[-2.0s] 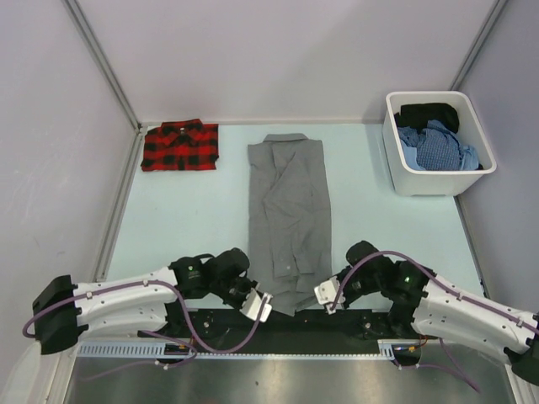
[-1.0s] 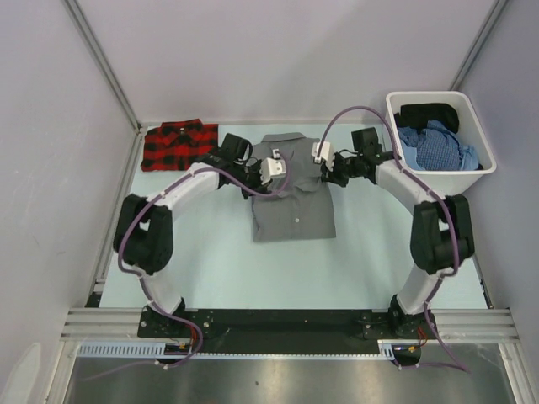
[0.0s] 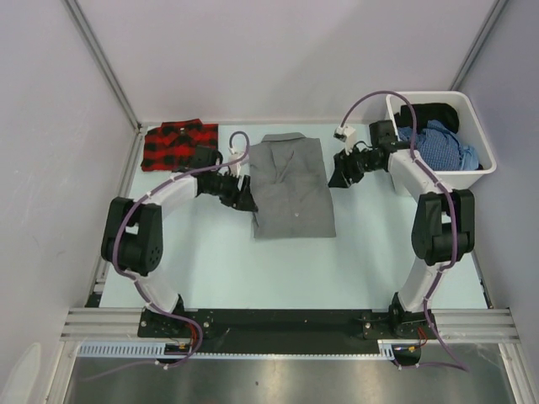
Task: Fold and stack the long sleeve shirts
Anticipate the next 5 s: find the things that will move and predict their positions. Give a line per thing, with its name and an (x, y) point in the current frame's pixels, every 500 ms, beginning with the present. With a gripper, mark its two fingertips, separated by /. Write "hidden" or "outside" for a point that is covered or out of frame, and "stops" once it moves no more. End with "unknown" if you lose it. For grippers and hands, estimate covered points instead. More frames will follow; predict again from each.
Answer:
robot's left gripper: (247, 205)/(257, 209) (260, 204)/(260, 204) (249, 201)/(258, 202) (283, 228)/(294, 228) (259, 222)/(269, 219) (273, 201)/(284, 197) (256, 204)/(267, 205) (264, 228)/(276, 228) (243, 204)/(258, 206) (234, 197)/(251, 199) (236, 198)/(252, 199)
robot's right gripper: (328, 185)/(335, 179) (316, 210)/(320, 207) (317, 204)/(321, 202) (303, 216)/(307, 218) (316, 213)/(320, 217) (304, 184)/(308, 187) (316, 192)/(320, 194) (322, 222)/(325, 225) (322, 192)/(329, 194) (320, 192)/(324, 193) (327, 190)/(327, 190)

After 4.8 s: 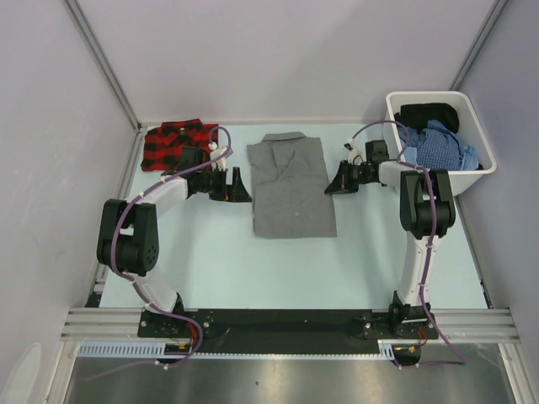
robot's left gripper: (235, 198)/(251, 199) (251, 202)/(264, 203) (279, 227)/(288, 227) (248, 223)/(259, 219) (252, 227)/(263, 221) (265, 224)/(275, 219) (262, 240)/(271, 236) (260, 224)/(266, 235) (268, 237)/(269, 252) (267, 240)/(267, 240) (263, 246)/(263, 246)
robot's right gripper: (326, 192)/(326, 192) (322, 189)/(324, 190) (324, 190)/(328, 190) (308, 210)/(311, 211) (293, 205)/(295, 206) (296, 204)/(297, 205) (296, 203)/(298, 204) (314, 197)/(316, 196) (328, 241)/(328, 232) (327, 232)/(327, 232) (328, 235)/(328, 235)

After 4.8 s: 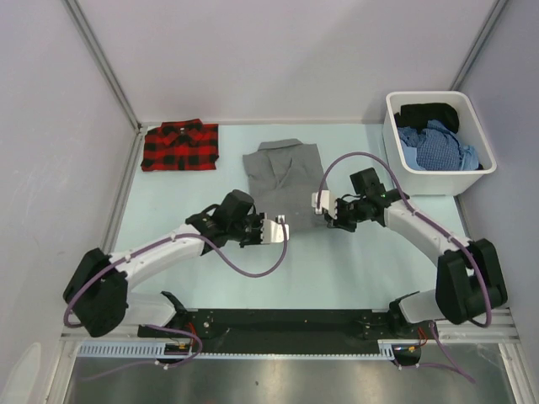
grey long sleeve shirt: (287, 187) (292, 207) (293, 216) (290, 209) (288, 203) (287, 199) stops
robot's left gripper: (265, 234)/(265, 234) (258, 263)/(258, 263) (257, 197)/(257, 197) (258, 190)/(258, 190) (252, 182)/(252, 182) (253, 173)/(253, 173) (227, 160)/(243, 167) (277, 217)/(288, 212) (259, 223)/(268, 214) (275, 198)/(284, 188) (264, 193)/(275, 186)
robot's right gripper: (329, 226)/(329, 226) (328, 251)/(328, 251) (317, 187)/(317, 187) (312, 181)/(312, 181) (309, 177)/(309, 177) (308, 167)/(308, 167) (312, 162)/(328, 150) (286, 203)/(295, 208) (313, 192)/(320, 204) (291, 169)/(296, 182) (300, 164)/(306, 177)

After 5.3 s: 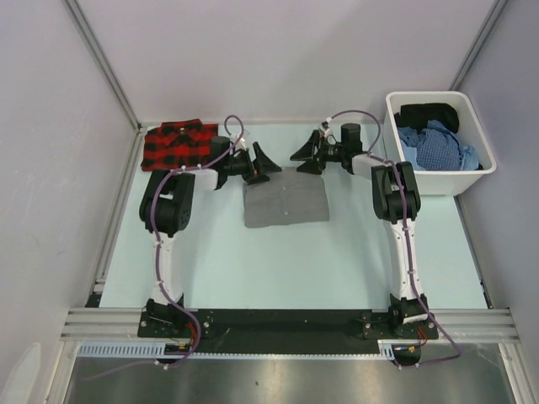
grey long sleeve shirt: (286, 196) (286, 196) (286, 196) (286, 196) (286, 196) (286, 198) (288, 212) (299, 229) (302, 231) (311, 231) (312, 231)
robot's left gripper: (269, 178)/(280, 169) (232, 174)/(247, 169) (234, 196)/(245, 193) (233, 200)/(245, 195) (212, 197)/(223, 190) (190, 195)/(205, 185) (192, 202)/(209, 196) (249, 222)/(259, 216) (273, 227)/(281, 221) (283, 228)/(289, 223) (259, 228)/(271, 219)
robot's right gripper: (292, 159)/(298, 169) (308, 158)/(318, 165) (325, 174)/(334, 178) (326, 178)/(336, 179) (258, 208)/(262, 197) (247, 228)/(248, 221) (280, 256)/(280, 256) (335, 278)/(327, 267) (332, 237)/(332, 221) (330, 224)/(334, 211) (290, 226)/(298, 215)

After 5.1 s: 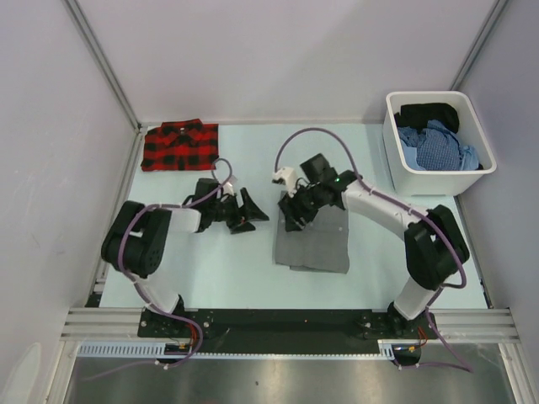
grey long sleeve shirt: (312, 231) (312, 231) (312, 231) (312, 231) (313, 231) (314, 231) (315, 231) (296, 231) (246, 214) (197, 186) (248, 209)
robot's left gripper: (255, 227)/(268, 218) (239, 228)/(254, 218) (249, 226)/(264, 217) (260, 226)/(274, 216) (252, 224)/(268, 213) (266, 225)/(282, 215) (284, 226)/(298, 217) (287, 226)/(287, 226) (238, 211)/(238, 211) (190, 166)/(190, 166) (268, 211)/(268, 211)
robot's right gripper: (287, 229)/(295, 217) (269, 247)/(279, 238) (279, 245)/(279, 245) (273, 241)/(284, 234) (276, 251)/(280, 248) (282, 236)/(282, 236) (291, 233)/(291, 233) (286, 238)/(300, 230) (317, 220)/(341, 210) (315, 220)/(340, 212) (322, 216)/(343, 223)

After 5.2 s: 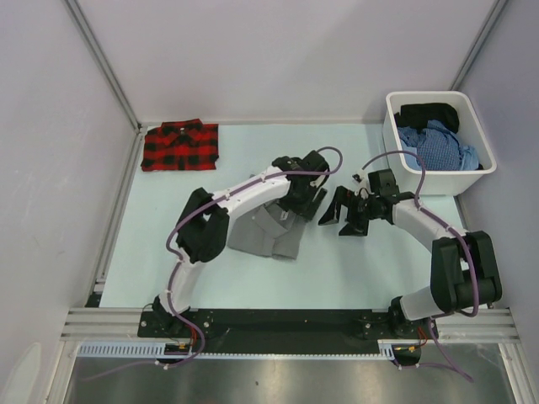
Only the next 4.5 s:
grey long sleeve shirt: (271, 219) (271, 220) (271, 220) (276, 220) (284, 223) (291, 233) (292, 237) stops
robot's left gripper: (288, 210)/(307, 219) (269, 180)/(287, 183) (238, 175)/(253, 177) (251, 168)/(263, 173) (256, 201)/(258, 202) (243, 247)/(253, 248) (231, 234)/(241, 231) (241, 234)/(248, 233) (247, 237)/(248, 237) (247, 230)/(247, 230)
robot's right gripper: (320, 223)/(339, 232) (311, 219)/(328, 232) (291, 216)/(306, 228) (302, 221)/(302, 221) (305, 210)/(305, 210) (300, 212)/(300, 212) (286, 212)/(282, 199) (322, 189)/(328, 184) (323, 210)/(329, 208) (327, 219)/(329, 218)

